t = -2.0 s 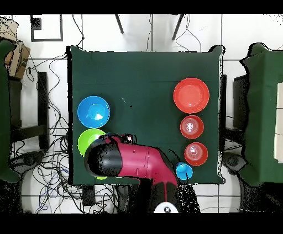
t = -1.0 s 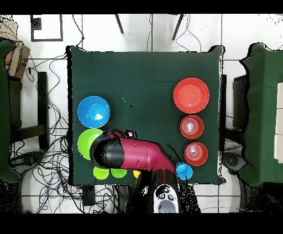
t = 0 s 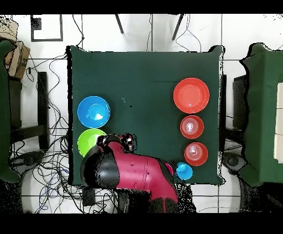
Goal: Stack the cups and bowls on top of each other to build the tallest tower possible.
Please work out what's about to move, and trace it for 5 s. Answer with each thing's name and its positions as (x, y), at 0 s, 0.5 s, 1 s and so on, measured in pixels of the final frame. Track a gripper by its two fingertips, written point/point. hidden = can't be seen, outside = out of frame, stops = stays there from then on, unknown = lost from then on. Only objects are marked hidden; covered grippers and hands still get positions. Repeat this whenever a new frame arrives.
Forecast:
gripper: (117, 133)/(127, 133) (114, 133)/(125, 133) (115, 134)/(125, 133) (120, 134)/(130, 133) (126, 126)/(136, 126) (125, 111)/(135, 111) (133, 96)/(142, 96) (143, 77)/(153, 77) (146, 63)/(156, 64) (158, 61)/(168, 62) (179, 64)/(189, 67)

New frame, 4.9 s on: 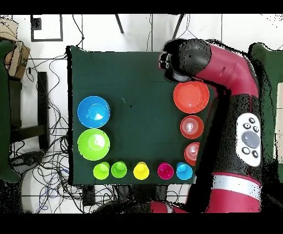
gripper: (172, 64)/(182, 66) (186, 65)/(196, 67) (180, 68)/(189, 70) (169, 70)/(179, 71) (166, 71)/(175, 72) (165, 72)/(174, 73) (164, 71)/(173, 72) (164, 71)/(173, 72) (166, 71)/(175, 73) (171, 71)/(180, 73) (169, 72)/(178, 74)

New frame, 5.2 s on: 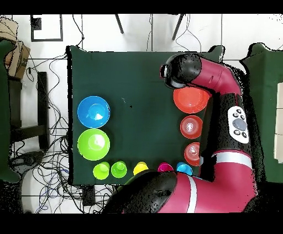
gripper: (168, 73)/(177, 74) (172, 73)/(173, 74) (173, 73)/(173, 73) (168, 72)/(177, 74) (168, 72)/(177, 73) (170, 71)/(178, 73) (172, 73)/(181, 74) (171, 73)/(180, 74) (171, 72)/(180, 73) (174, 72)/(176, 72) (175, 73)/(175, 73)

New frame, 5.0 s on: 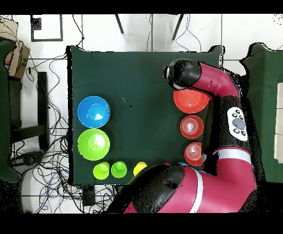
gripper: (175, 73)/(175, 73) (174, 73)/(176, 73) (171, 72)/(179, 74) (170, 74)/(178, 75) (172, 81)/(180, 83) (178, 85)/(186, 87) (175, 85)/(183, 86) (173, 83)/(182, 84) (173, 81)/(181, 82) (171, 81)/(180, 82) (168, 85)/(176, 86)

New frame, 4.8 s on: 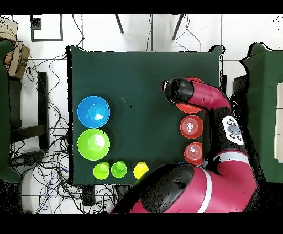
large red bowl: (191, 95) (192, 92) (194, 91) (194, 91) (194, 91) (194, 91) (194, 91) (195, 93) (198, 92) (198, 91) (192, 90)
gripper: (169, 84)/(177, 85) (167, 87)/(175, 88) (169, 89)/(177, 90) (173, 92)/(181, 93) (172, 93)/(181, 94) (172, 93)/(180, 94) (173, 93)/(181, 94) (175, 98)/(182, 98) (182, 92)/(183, 92) (181, 92)/(183, 92) (175, 92)/(176, 92)

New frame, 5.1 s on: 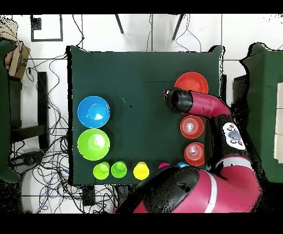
large red bowl: (191, 90) (180, 88) (174, 90) (172, 92) (167, 96) (165, 98) (164, 99) (159, 101) (152, 101) stops
gripper: (175, 92)/(177, 92) (165, 92)/(166, 92) (159, 94)/(160, 94) (158, 95)/(158, 95) (154, 97)/(154, 97) (150, 99)/(150, 99) (150, 100)/(150, 100) (145, 101)/(145, 101) (137, 101)/(141, 101) (135, 101)/(143, 102) (136, 100)/(144, 102)

